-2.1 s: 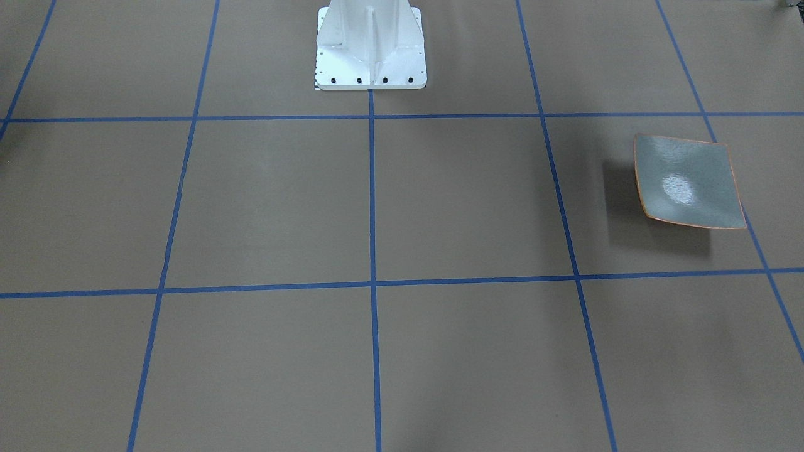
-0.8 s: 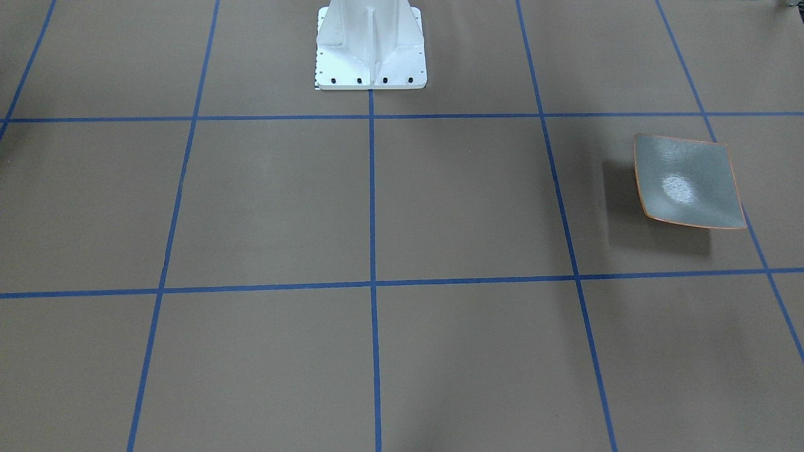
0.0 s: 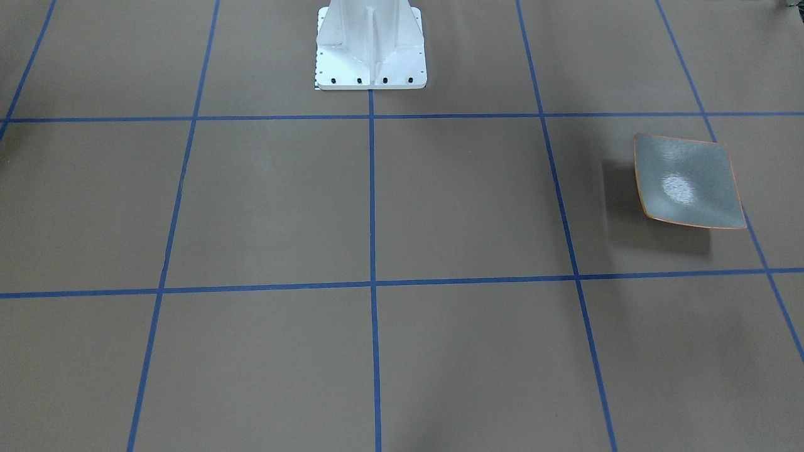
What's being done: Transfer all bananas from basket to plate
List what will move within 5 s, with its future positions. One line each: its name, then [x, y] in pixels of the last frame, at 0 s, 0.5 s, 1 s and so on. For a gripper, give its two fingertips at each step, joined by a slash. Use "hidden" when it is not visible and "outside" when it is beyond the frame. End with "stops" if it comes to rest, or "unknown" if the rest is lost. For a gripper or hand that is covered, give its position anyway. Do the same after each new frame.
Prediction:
yellow banana: hidden hidden hidden hidden hidden [209, 202] [259, 187] [290, 176] [299, 170] [300, 164] [300, 160]
robot's left gripper: outside outside outside outside/[762, 239] [663, 255]/[620, 252] [544, 237]/[502, 233] [451, 202]/[407, 195] [398, 174]/[353, 159] [358, 167]/[311, 147] [332, 172]/[286, 149] [328, 178]/[280, 157]
robot's right gripper: outside outside outside outside [52, 198]/[31, 200] [220, 159]/[202, 165] [294, 140]/[277, 148] [304, 135]/[287, 143] [307, 131]/[291, 139] [308, 125]/[292, 133] [309, 119]/[293, 127]

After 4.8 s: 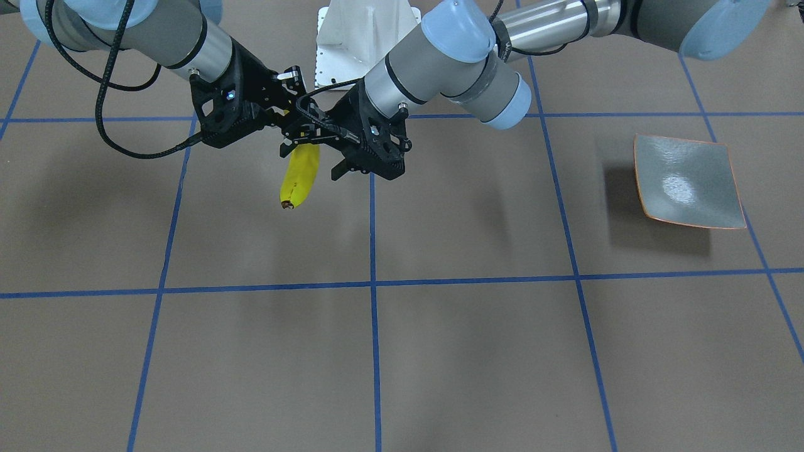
yellow banana: [300, 161] [300, 160] [300, 159] [300, 161] [298, 163] [308, 169] [321, 176] [359, 182] [474, 187] [588, 192] [647, 188]
robot's left gripper: [330, 176]/[283, 154] [324, 180]/[276, 159] [316, 182]/[276, 165] [310, 179]/[278, 165] [301, 174]/[283, 168] [302, 175]/[285, 169] [310, 180]/[293, 175] [353, 206]/[337, 201] [469, 215]/[455, 210] [606, 215]/[591, 210] [681, 196]/[664, 191]
robot's right gripper: [309, 120]/[293, 128] [309, 119]/[292, 127] [309, 119]/[293, 127] [309, 119]/[293, 128] [312, 119]/[290, 130] [316, 112]/[272, 133] [282, 106]/[239, 127] [203, 130]/[160, 146] [103, 209]/[54, 210] [59, 226]/[2, 229] [49, 226]/outside

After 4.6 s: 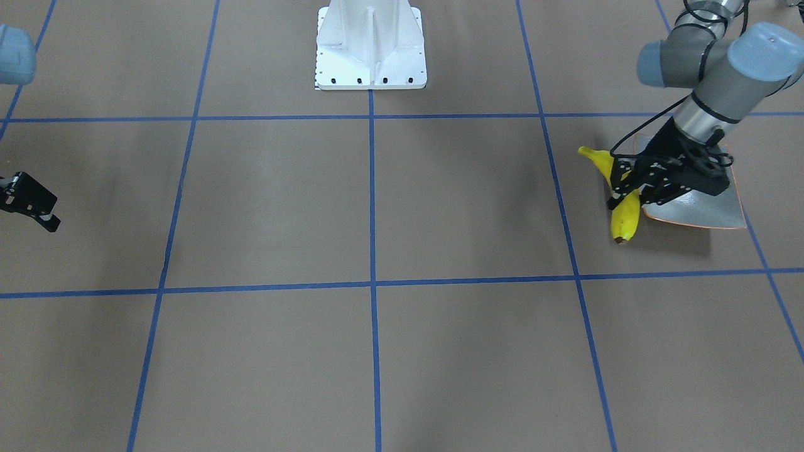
yellow banana: [621, 193] [657, 186] [692, 180] [688, 179] [685, 178] stops
robot's left gripper: [639, 210]/[623, 205] [687, 192]/[670, 187] [702, 197]/[685, 192] [712, 198]/[684, 190] [730, 193]/[686, 177] [739, 205]/[694, 187] [733, 217]/[685, 198] [725, 220]/[677, 200] stops
robot's right gripper: [55, 226]/outside [49, 226]/outside [48, 229]/outside [49, 230]/outside [41, 230]/outside outside outside outside outside outside outside

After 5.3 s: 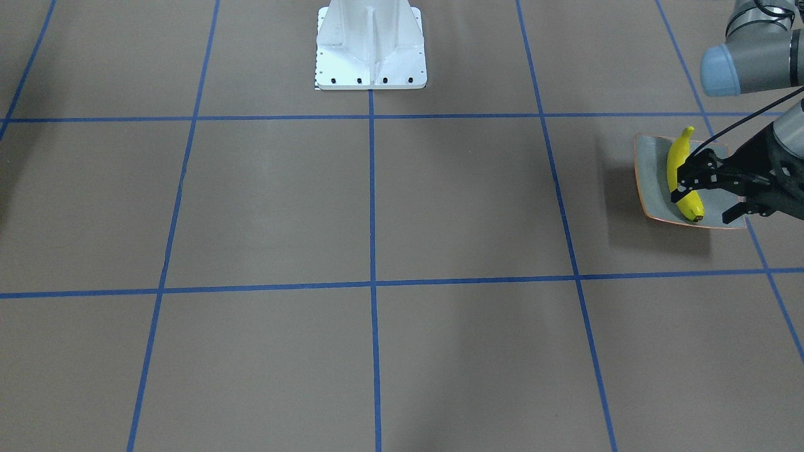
yellow banana: hidden hidden hidden hidden hidden hidden hidden [161, 260] [218, 229] [278, 198] [337, 166]
robot's left gripper: [722, 219]/[674, 200] [722, 219]/[674, 199] [721, 218]/[674, 199] [721, 218]/[673, 199] [718, 220]/[671, 200] [712, 226]/[666, 207] [694, 234]/[647, 218] [643, 242]/[598, 224] [569, 237]/[531, 215] [483, 209]/[449, 181] [411, 180]/[382, 148]
robot's right gripper: outside outside outside outside outside outside outside [179, 223]/[156, 224] [297, 160]/[277, 165] [345, 132]/[325, 138] [355, 125]/[336, 131]

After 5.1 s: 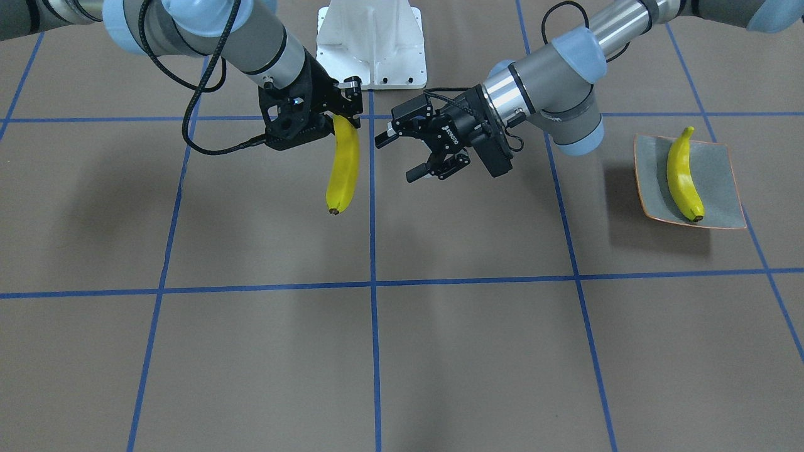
yellow banana: [344, 162] [349, 158] [352, 156] [352, 155] [353, 155] [353, 155] [353, 156] [353, 158] [357, 164] [438, 177] [534, 191]
robot's left gripper: [407, 179]/[378, 147] [387, 186]/[357, 154] [380, 189]/[348, 159] [371, 183]/[340, 153] [360, 182]/[330, 155] [352, 183]/[333, 167] [350, 183]/[336, 172] [351, 184]/[337, 173] [358, 193]/[344, 183] [394, 212]/[381, 203] [521, 231]/[508, 223]
robot's right gripper: [356, 124]/[337, 130] [361, 119]/[342, 125] [363, 118]/[345, 124] [363, 117]/[345, 124] [363, 118]/[345, 125] [363, 117]/[345, 125] [368, 115]/[338, 127] [373, 112]/[329, 127] [360, 119]/[314, 134] [311, 135]/[263, 147] [263, 162]/[215, 170]

